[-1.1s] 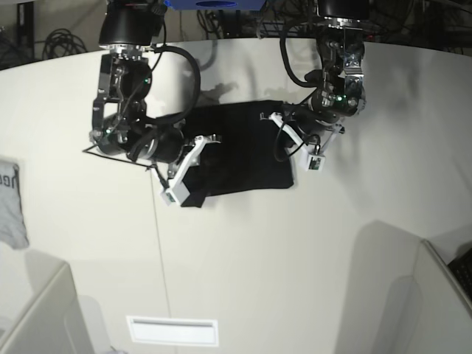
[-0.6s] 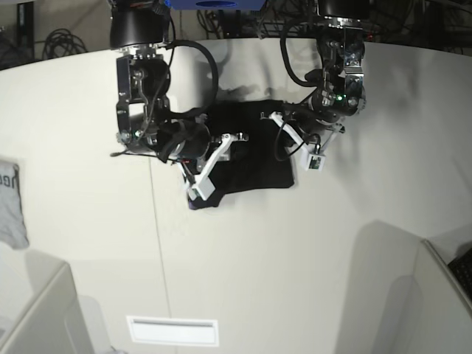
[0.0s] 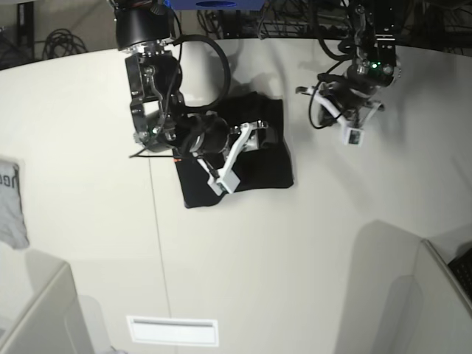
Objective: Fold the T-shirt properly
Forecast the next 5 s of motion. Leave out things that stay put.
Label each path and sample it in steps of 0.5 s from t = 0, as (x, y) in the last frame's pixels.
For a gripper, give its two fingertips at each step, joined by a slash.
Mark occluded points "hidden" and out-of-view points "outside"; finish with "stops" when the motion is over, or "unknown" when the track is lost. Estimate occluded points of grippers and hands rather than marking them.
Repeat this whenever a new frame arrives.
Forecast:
black T-shirt: (231, 149) (231, 149) (231, 149) (231, 149) (230, 147) (243, 131) (251, 123) (242, 126) (230, 130) stops
robot's left gripper: (321, 128)/(321, 128) (410, 111)/(410, 111) (345, 117)/(329, 114) (289, 161)/(255, 161) (276, 158)/(253, 165) (266, 146)/(262, 145) (262, 157)/(260, 152) (223, 159)/(224, 154) (218, 159)/(219, 153) (210, 193)/(217, 153) (272, 251)/(257, 215)
robot's right gripper: (270, 148)/(247, 151) (273, 166)/(255, 172) (216, 166)/(216, 166) (182, 163)/(182, 163) (182, 163)/(182, 163) (124, 163)/(124, 163) (94, 139)/(93, 139) (87, 129)/(87, 129) (90, 128)/(90, 128) (91, 129)/(91, 129) (92, 120)/(92, 120)

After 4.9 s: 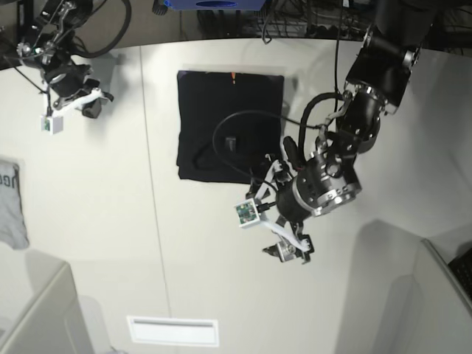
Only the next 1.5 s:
robot's left gripper: (263, 252)/(249, 208) (356, 118)/(356, 118) outside outside
robot's right gripper: (92, 121)/(92, 120) (86, 87)/(86, 87) outside outside

